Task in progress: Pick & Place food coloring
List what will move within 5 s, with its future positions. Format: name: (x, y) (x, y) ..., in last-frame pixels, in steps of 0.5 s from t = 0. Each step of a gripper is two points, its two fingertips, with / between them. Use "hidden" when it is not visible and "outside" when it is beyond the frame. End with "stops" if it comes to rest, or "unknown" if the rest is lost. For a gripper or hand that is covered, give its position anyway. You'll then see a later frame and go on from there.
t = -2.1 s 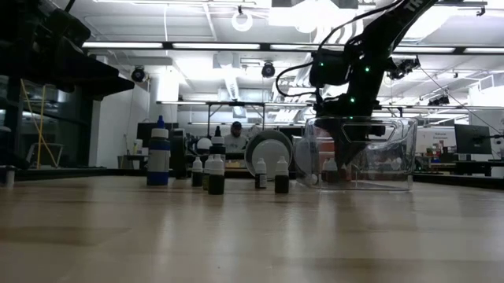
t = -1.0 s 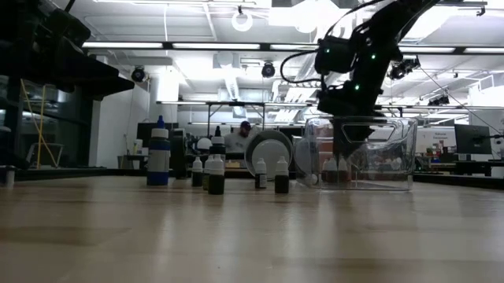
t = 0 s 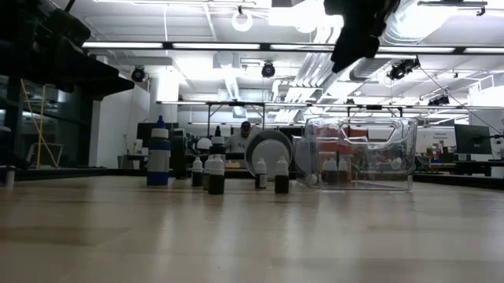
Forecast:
robot's right gripper: (332, 63)/(333, 73) (324, 51)/(321, 66) (274, 68)/(269, 78) (205, 101)/(207, 105) (172, 114)/(182, 118) (151, 122)/(168, 128) (153, 127)/(170, 132) (149, 129)/(167, 133) (142, 134)/(160, 138) (145, 136)/(160, 139) (149, 137)/(157, 139)

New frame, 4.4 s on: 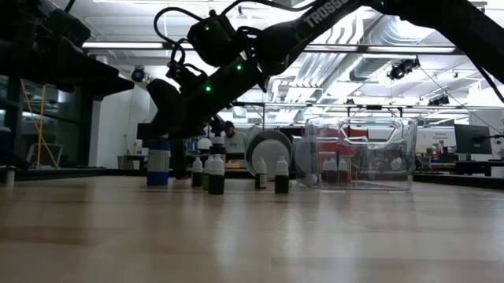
large blue food coloring bottle: (158, 153) (161, 153) (163, 153) (167, 147) (164, 80) (156, 1) (211, 1) (281, 1) (334, 6) (352, 55) (354, 92)
robot's right gripper: (144, 136)/(160, 139) (149, 136)/(156, 138) (149, 137)/(157, 139) (156, 131)/(164, 133) (157, 66)/(164, 70) outside outside outside outside (341, 48)/(349, 51) (343, 81)/(351, 84)

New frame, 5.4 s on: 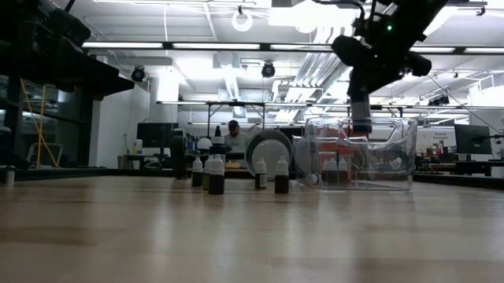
large blue food coloring bottle: (359, 102) (360, 123) (359, 137) (358, 147) (357, 153) stops
robot's right gripper: (349, 94)/(358, 95) (345, 118)/(355, 119) (353, 130)/(362, 129) (348, 140)/(357, 139) (347, 141)/(358, 141) (345, 142)/(359, 141) (354, 119)/(367, 119) (354, 88)/(364, 92) (346, 53)/(352, 58) (331, 31)/(329, 42) (313, 17)/(309, 31)

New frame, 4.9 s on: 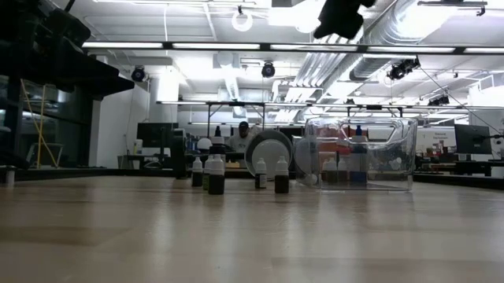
small dark bottle with white cap: (282, 176) (282, 176) (282, 176) (282, 176) (282, 176) (282, 176) (282, 176) (282, 176) (279, 154) (266, 74) (262, 14)
robot's right gripper: (318, 23)/(314, 37) (298, 21)/(290, 36) (287, 102)/(281, 109) (286, 133)/(281, 137) (288, 162)/(284, 163) (283, 163)/(278, 164) (282, 170)/(278, 170) (282, 170)/(280, 171) (279, 148)/(278, 149) (257, 55)/(257, 57) (261, 2)/(260, 5)

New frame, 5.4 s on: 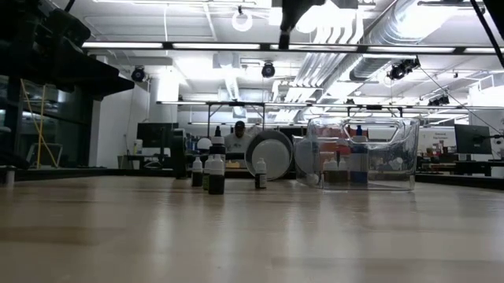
small dark bottle with white cap: (285, 35) (328, 62) (362, 92) (363, 131) (365, 156) (360, 168) (358, 171) stops
robot's right gripper: (285, 30)/(286, 32) (330, 44)/(333, 44) (360, 91)/(363, 92) (364, 130)/(367, 131) (363, 153)/(366, 153) (354, 167)/(358, 167) (354, 168)/(358, 168) (351, 167)/(359, 167) (346, 141)/(354, 142) (332, 88)/(338, 93) (296, 23)/(301, 29)

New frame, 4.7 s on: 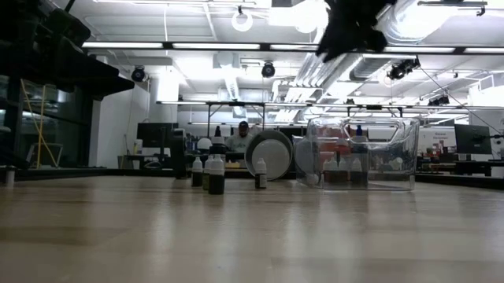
small dark bottle with white cap: (217, 175) (217, 175) (217, 175) (217, 175) (217, 175) (217, 175) (217, 175) (217, 175) (217, 175) (218, 153) (219, 130)
robot's right gripper: (316, 58)/(322, 63) (280, 5)/(284, 11) outside/(242, 9) (233, 54)/(232, 63) (240, 130)/(237, 133) (232, 147)/(227, 150) (218, 166)/(215, 165) (219, 167)/(216, 166) (216, 169)/(215, 168) (217, 169)/(217, 169) (218, 162)/(218, 162)

